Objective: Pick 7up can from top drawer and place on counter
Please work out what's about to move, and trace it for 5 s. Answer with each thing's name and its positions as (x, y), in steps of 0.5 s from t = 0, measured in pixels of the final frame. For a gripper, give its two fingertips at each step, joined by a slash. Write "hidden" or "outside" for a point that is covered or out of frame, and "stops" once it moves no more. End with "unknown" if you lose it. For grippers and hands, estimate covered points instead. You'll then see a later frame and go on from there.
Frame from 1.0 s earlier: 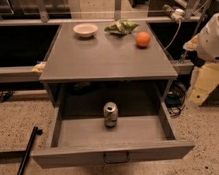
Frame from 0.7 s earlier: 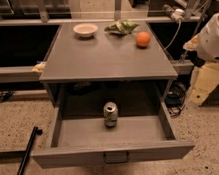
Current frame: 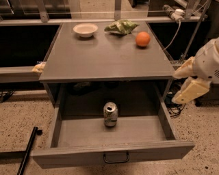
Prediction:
robot gripper with yellow fingers: (173, 76)/(173, 100) (160, 84)/(161, 93) (156, 87)/(157, 90) (145, 94)/(145, 97) (133, 99)/(133, 102) (125, 98)/(125, 108) (121, 88)/(121, 121) (116, 89)/(115, 123) (113, 92)/(111, 125) (111, 97)/(111, 122) (110, 103)/(110, 118)

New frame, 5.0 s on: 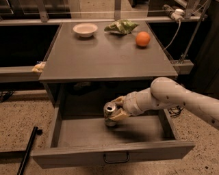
7up can: (111, 115) (116, 103) (121, 92) (124, 85) (123, 80) (122, 69) (120, 55) (120, 54) stops
robot gripper with yellow fingers: (110, 103)/(110, 118) (116, 91)/(115, 107) (121, 79)/(120, 96) (125, 70)/(124, 89) (124, 65)/(123, 83) (123, 56)/(121, 71) (121, 43)/(119, 57) (121, 43)/(119, 56) stops

